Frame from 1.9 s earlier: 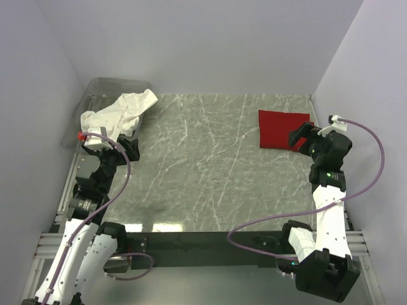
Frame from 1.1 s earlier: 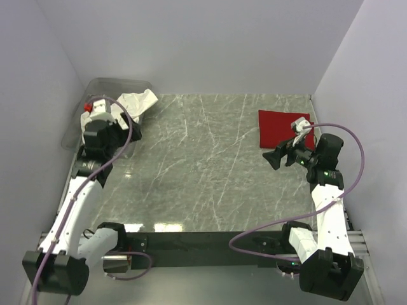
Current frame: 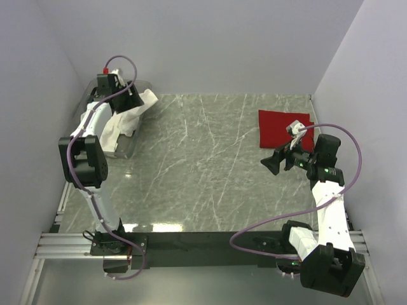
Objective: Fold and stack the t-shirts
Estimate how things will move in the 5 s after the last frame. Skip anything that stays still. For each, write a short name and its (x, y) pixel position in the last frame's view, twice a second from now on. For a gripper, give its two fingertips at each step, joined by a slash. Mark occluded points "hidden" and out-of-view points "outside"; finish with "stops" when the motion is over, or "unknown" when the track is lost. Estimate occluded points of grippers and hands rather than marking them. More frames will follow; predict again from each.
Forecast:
white t-shirt with red print: (116, 119) (116, 119) (116, 119) (116, 119) (118, 114) (129, 97) (140, 93) (145, 97) (149, 99) (148, 99) (149, 105)
robot's left gripper: (130, 108)/(143, 103) (142, 104)/(156, 102) (142, 104)/(155, 104) (150, 103)/(150, 103) (141, 79)/(141, 79) (129, 27)/(129, 27) (133, 7)/(133, 7) (135, 13)/(135, 13) (142, 20)/(142, 20) (137, 23)/(137, 23) (127, 31)/(127, 31)
robot's right gripper: (261, 160)/(276, 148) (261, 160)/(276, 148) (261, 160)/(276, 148) (262, 160)/(276, 148) (263, 159)/(278, 148) (263, 159)/(277, 148) (240, 146)/(250, 126) (191, 151)/(197, 132) (154, 155)/(168, 139) (147, 137)/(157, 129) (165, 144)/(165, 144)

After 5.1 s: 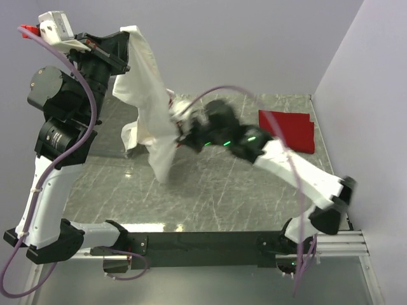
white t-shirt with red print: (149, 107) (211, 114) (217, 142) (211, 165) (210, 171) (209, 171) (203, 166) (192, 156) (186, 150) (180, 145) (189, 152)
robot's left gripper: (125, 31)/(125, 31) (135, 22)/(135, 22) (155, 92)/(155, 92) (154, 136)/(154, 136) (146, 155)/(146, 155) (146, 158)/(146, 158) (139, 155)/(139, 155) (100, 123)/(100, 123) (83, 110)/(83, 110) (25, 90)/(25, 90) (91, 83)/(91, 83)
robot's right gripper: (176, 139)/(176, 139) (261, 91)/(261, 91) (254, 135)/(254, 135) (241, 143)/(241, 143) (233, 150)/(245, 137) (250, 182)/(259, 167) (259, 165)/(259, 165) (279, 120)/(279, 120) (298, 106)/(298, 106) (322, 99)/(322, 99) (289, 114)/(289, 114)

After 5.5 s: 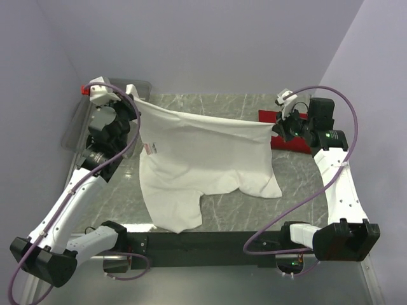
white t-shirt with red print: (200, 160) (197, 132) (194, 92) (196, 96) (202, 121) (208, 130) (209, 154) (210, 163) (210, 168) stops
robot's left gripper: (130, 95)/(130, 95) (128, 85)/(128, 85) (117, 26)/(117, 26) (137, 80)/(137, 80) (200, 72)/(200, 72) (205, 77)/(205, 77) (206, 97)/(206, 97) (180, 137)/(199, 139) (133, 130)/(152, 127) (175, 137)/(191, 139) (212, 140)/(224, 147)
robot's right gripper: (272, 127)/(272, 127) (273, 111)/(273, 111) (289, 48)/(289, 48) (265, 101)/(265, 101) (230, 101)/(230, 101) (218, 114)/(222, 109) (256, 145)/(272, 132) (260, 156)/(274, 145) (260, 158)/(273, 147) (259, 162)/(271, 151) (258, 164)/(270, 153)

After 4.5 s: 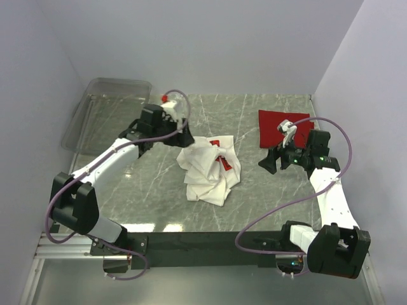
white t-shirt with red print: (210, 168) (210, 168) (210, 168) (202, 165) (200, 165) (203, 144) (213, 134) (214, 128) (200, 102) (203, 131) (209, 167)
robot's left gripper: (179, 138)/(194, 141) (211, 142)/(224, 148) (213, 144)/(213, 144) (178, 141)/(178, 141) (166, 140)/(166, 140) (131, 125)/(131, 125) (118, 123)/(118, 123) (120, 72)/(120, 72) (111, 49)/(111, 49) (142, 133)/(143, 133) (158, 171)/(161, 170)
robot's right gripper: (259, 163)/(271, 152) (258, 164)/(270, 153) (254, 167)/(263, 160) (221, 184)/(228, 175) (223, 178)/(223, 178) (272, 108)/(272, 108) (304, 90)/(304, 90) (304, 57)/(304, 57) (307, 50)/(307, 50) (288, 121)/(288, 121) (270, 169)/(276, 164)

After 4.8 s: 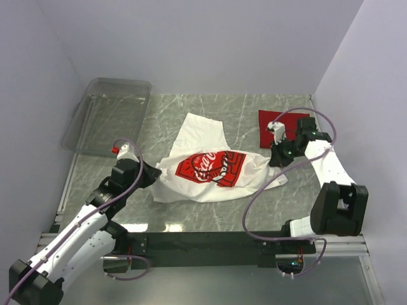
robot's left gripper: (160, 171)/(160, 171) (148, 170)/(162, 163) (147, 159)/(164, 154) (176, 124)/(188, 121) (178, 125)/(187, 122) (183, 125)/(189, 123) (185, 126)/(185, 126) (171, 146)/(175, 145) (166, 132)/(173, 130) (171, 131)/(174, 130) (173, 128)/(173, 128)
robot's right gripper: (270, 164)/(270, 164) (275, 170)/(288, 156) (271, 182)/(278, 167) (260, 154)/(271, 144) (258, 155)/(268, 147) stops

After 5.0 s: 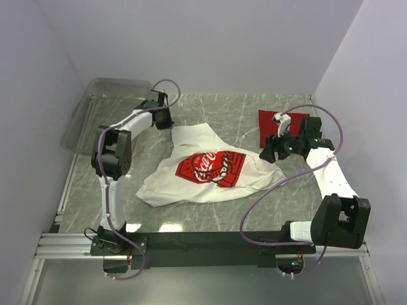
white t-shirt with red print: (205, 170) (189, 154) (188, 153) (188, 153) (191, 160) (196, 173) (201, 179) (202, 179) (202, 179) (201, 146) (194, 114)
robot's left gripper: (173, 126)/(173, 126) (163, 74)/(163, 74) (162, 79)/(162, 79) (162, 86)/(162, 86) (150, 86)/(150, 86) (147, 104)/(147, 104) (147, 137)/(147, 137) (148, 141)/(148, 141) (147, 136)/(147, 136) (115, 82)/(115, 82) (3, 23)/(3, 23)
robot's right gripper: (259, 156)/(270, 149) (259, 155)/(270, 149) (248, 146)/(258, 139) (241, 144)/(244, 141) (263, 168)/(263, 168) (278, 196)/(285, 184) (267, 170)/(275, 166) (271, 172)/(279, 168) (275, 170)/(275, 170) (302, 105)/(302, 105) (385, 61)/(385, 61)

